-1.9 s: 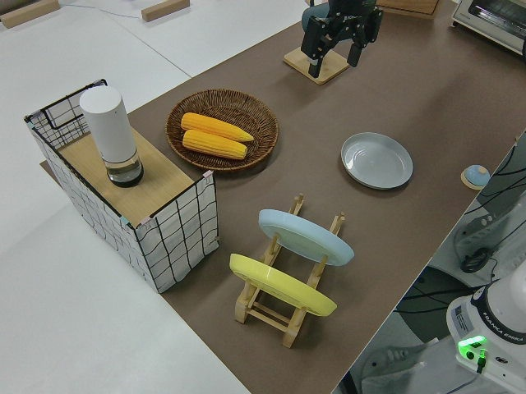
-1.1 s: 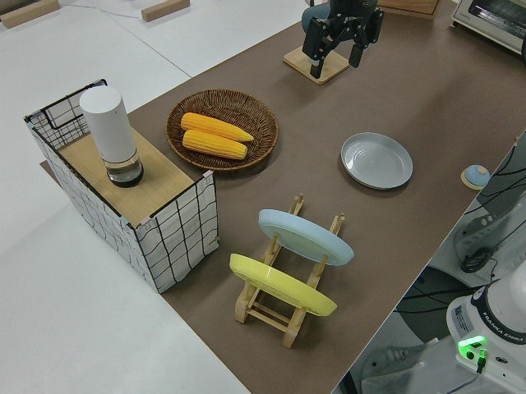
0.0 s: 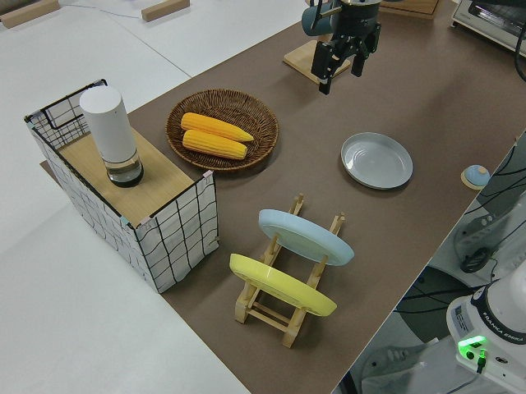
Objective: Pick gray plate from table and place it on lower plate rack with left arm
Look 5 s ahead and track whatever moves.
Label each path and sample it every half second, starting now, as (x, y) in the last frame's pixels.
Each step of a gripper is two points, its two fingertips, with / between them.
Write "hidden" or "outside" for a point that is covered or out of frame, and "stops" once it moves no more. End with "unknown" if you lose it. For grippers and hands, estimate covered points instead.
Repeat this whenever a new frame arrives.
black robot gripper: (325, 93)/(356, 76) (321, 103)/(352, 86) (327, 136)/(356, 119) (332, 155)/(361, 139) (337, 167)/(365, 151) (342, 178)/(369, 163) (345, 181)/(368, 167) (347, 182)/(367, 171) (350, 179)/(366, 170) (353, 172)/(364, 166) (357, 165)/(362, 161)

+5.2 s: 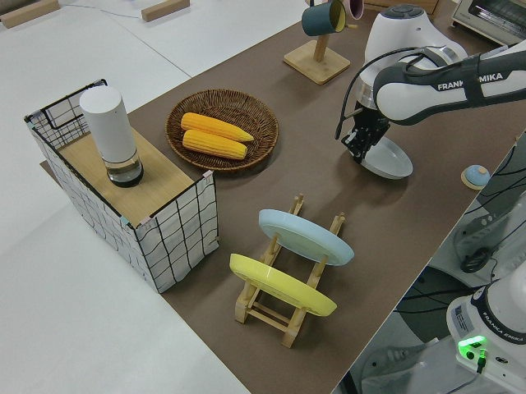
gray plate: (379, 154) (385, 134) (391, 114) (391, 102) (380, 108) (369, 114) (358, 129) (347, 150) (339, 166) (335, 172) (331, 183)
black robot gripper: (358, 162)/(362, 159) (362, 140)/(366, 137) (366, 119)/(370, 116) (367, 104)/(371, 100) (363, 100)/(366, 97) (358, 97)/(361, 93) (354, 108)/(357, 104) (351, 131)/(354, 127) (348, 147)/(351, 143) (345, 155)/(347, 151) (339, 167)/(341, 163)

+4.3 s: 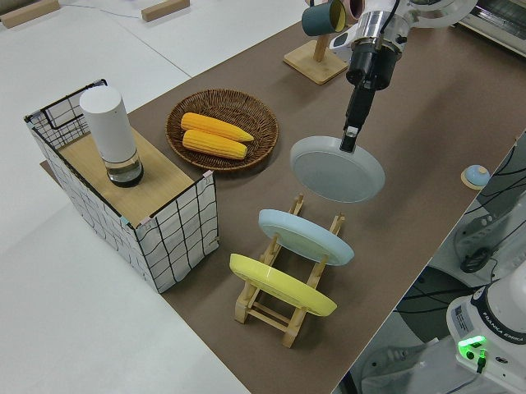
gray plate: (337, 169) (332, 179) (328, 189) (325, 197) stops
black robot gripper: (347, 151)/(348, 147) (341, 163)/(343, 159) (336, 175)/(337, 171) (332, 184)/(334, 178) (332, 185)/(335, 176) (332, 184)/(336, 171) (332, 167)/(339, 147) (351, 105)/(357, 88) (355, 68)/(367, 52) (347, 52)/(371, 37) (343, 42)/(373, 28)

